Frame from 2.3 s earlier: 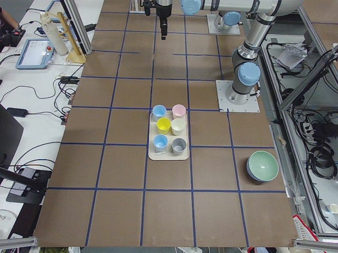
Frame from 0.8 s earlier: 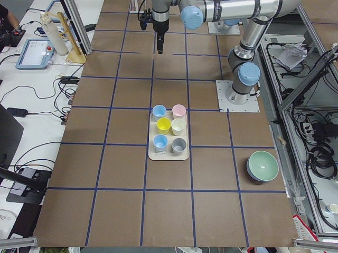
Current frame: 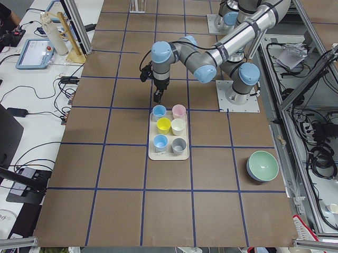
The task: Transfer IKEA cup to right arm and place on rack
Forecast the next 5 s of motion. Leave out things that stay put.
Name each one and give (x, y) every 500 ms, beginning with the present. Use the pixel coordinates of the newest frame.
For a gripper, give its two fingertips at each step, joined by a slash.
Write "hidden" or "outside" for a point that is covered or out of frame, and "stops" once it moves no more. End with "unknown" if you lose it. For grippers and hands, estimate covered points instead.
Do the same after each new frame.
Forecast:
yellow cup: (164, 126) (164, 126) (164, 126) (164, 126) (164, 126) (164, 124) (163, 114) (162, 105) (162, 96) hidden hidden
robot's left gripper: (159, 102)/(165, 89) (156, 123)/(166, 112) (154, 132)/(166, 123) (155, 133)/(166, 125) (156, 134)/(166, 126) (159, 132)/(163, 129) (160, 131)/(160, 131) (153, 126)/(154, 126) (158, 98)/(159, 97) (161, 59)/(161, 58) (162, 29)/(162, 28)

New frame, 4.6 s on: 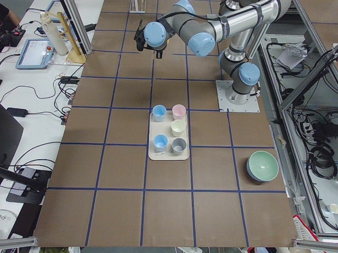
robot's left gripper: (161, 48)/(161, 47) (162, 24)/(162, 24) (161, 9)/(161, 8) (165, 1)/(164, 0) (166, 0)/outside (166, 0)/outside outside outside outside outside (165, 7)/outside

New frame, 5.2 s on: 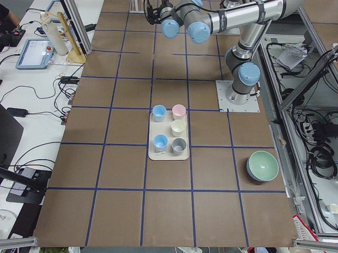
robot's left gripper: (166, 9)/outside (167, 22)/(165, 5) (167, 38)/(167, 23) (166, 41)/(165, 29) (160, 41)/(159, 30) (160, 42)/(159, 31) stops

